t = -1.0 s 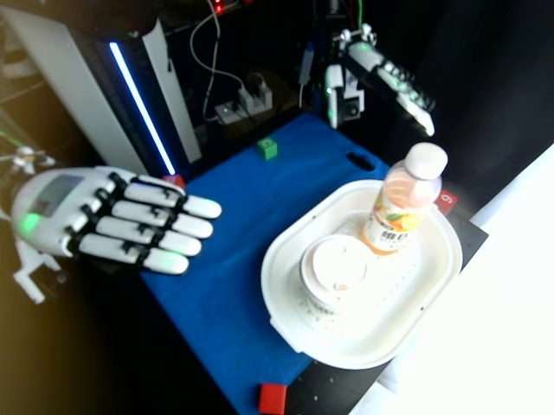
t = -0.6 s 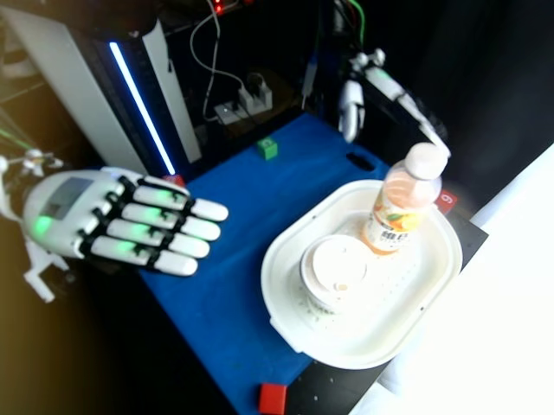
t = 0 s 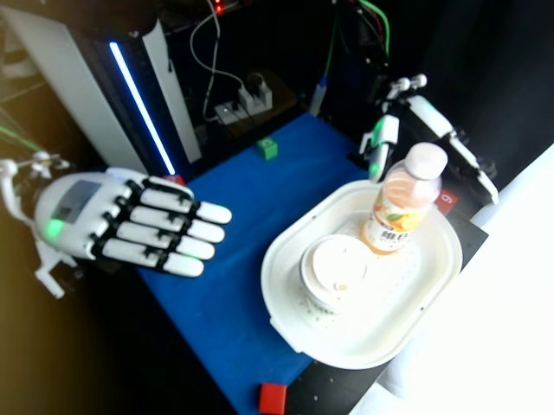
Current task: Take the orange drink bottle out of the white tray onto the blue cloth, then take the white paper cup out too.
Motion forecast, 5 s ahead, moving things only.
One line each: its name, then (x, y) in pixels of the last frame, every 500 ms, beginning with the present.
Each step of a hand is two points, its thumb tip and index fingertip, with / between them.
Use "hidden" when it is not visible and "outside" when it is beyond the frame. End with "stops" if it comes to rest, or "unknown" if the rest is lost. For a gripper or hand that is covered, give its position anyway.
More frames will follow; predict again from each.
orange drink bottle: (403, 201) (403, 202) (389, 174) (339, 119) (311, 109) (307, 122) (315, 123) (319, 123) stops
left robot hand: (190, 196)/(229, 216) (187, 204)/(225, 225) (187, 204)/(225, 226) (188, 204)/(224, 227) (187, 204)/(223, 230) (187, 204)/(224, 228) (191, 200)/(228, 218) (201, 190)/(242, 200) (229, 184)/(280, 186) (316, 207)/(368, 204) (333, 233)/(415, 252)
right robot hand: (374, 179)/(496, 200) (359, 213)/(454, 214) (345, 193)/(430, 208) (303, 140)/(360, 155) (280, 125)/(335, 152) (278, 124)/(350, 161) (287, 108)/(378, 142) (305, 97)/(398, 122) (356, 94)/(414, 103) (361, 105)/(430, 118) (356, 106)/(426, 127)

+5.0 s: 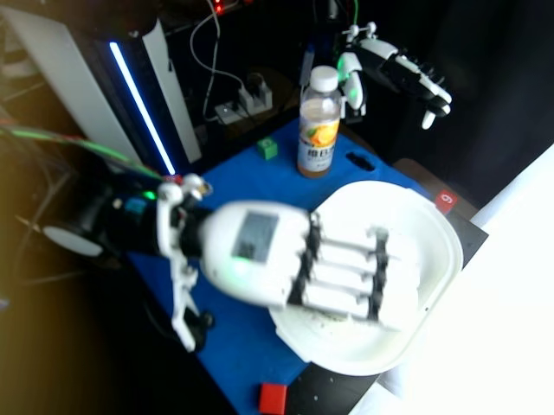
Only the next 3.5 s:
white paper cup with lid: (338, 280) (342, 280) (330, 275) hidden (232, 198) (231, 208) (232, 213) (232, 213)
left robot hand: (333, 233)/(415, 252) (330, 243)/(405, 282) (309, 230)/(373, 251) (270, 203)/(331, 212) (233, 182)/(287, 194) (213, 178)/(267, 187) (186, 166)/(244, 159) (130, 143)/(187, 125)
right robot hand: (356, 106)/(426, 127) (356, 105)/(427, 126) (358, 105)/(429, 126) (360, 105)/(431, 124) (366, 106)/(432, 122) (366, 106)/(432, 121) (362, 100)/(431, 114) (357, 87)/(440, 97)

